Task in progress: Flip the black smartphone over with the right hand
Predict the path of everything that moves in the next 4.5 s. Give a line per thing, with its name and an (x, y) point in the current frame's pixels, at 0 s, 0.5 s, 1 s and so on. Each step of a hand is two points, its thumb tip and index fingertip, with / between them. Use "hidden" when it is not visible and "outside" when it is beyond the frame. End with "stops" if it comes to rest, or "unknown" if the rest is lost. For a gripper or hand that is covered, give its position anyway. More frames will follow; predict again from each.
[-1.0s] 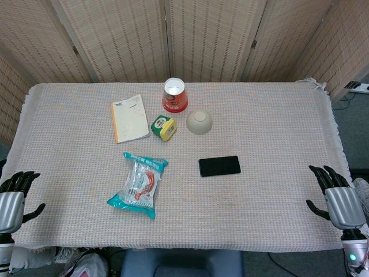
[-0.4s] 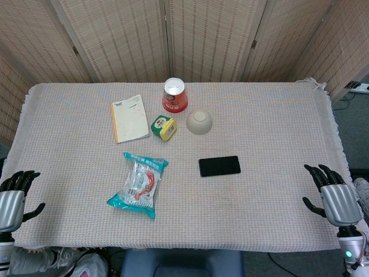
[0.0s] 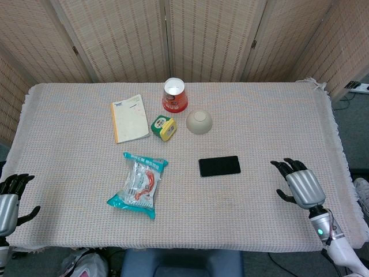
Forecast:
black smartphone with blue back: (220, 166) (220, 166) (220, 166) (220, 166) (219, 166) (219, 163) (223, 173) (223, 169) stops
left robot hand: (39, 207)/(34, 177) (32, 210)/(26, 179) (31, 211)/(25, 181) (29, 212)/(24, 182) (30, 211)/(24, 181) (29, 211)/(22, 181) (29, 211)/(22, 181) (29, 211)/(22, 181) (29, 209)/(22, 178) (43, 204)/(39, 174)
right robot hand: (277, 190)/(271, 162) (242, 178)/(232, 153) (227, 178)/(216, 155) (223, 177)/(212, 156) (223, 177)/(213, 157) (221, 171)/(213, 156) (220, 175)/(215, 167) (223, 169)/(216, 159) (227, 166)/(212, 143) (288, 178)/(281, 149)

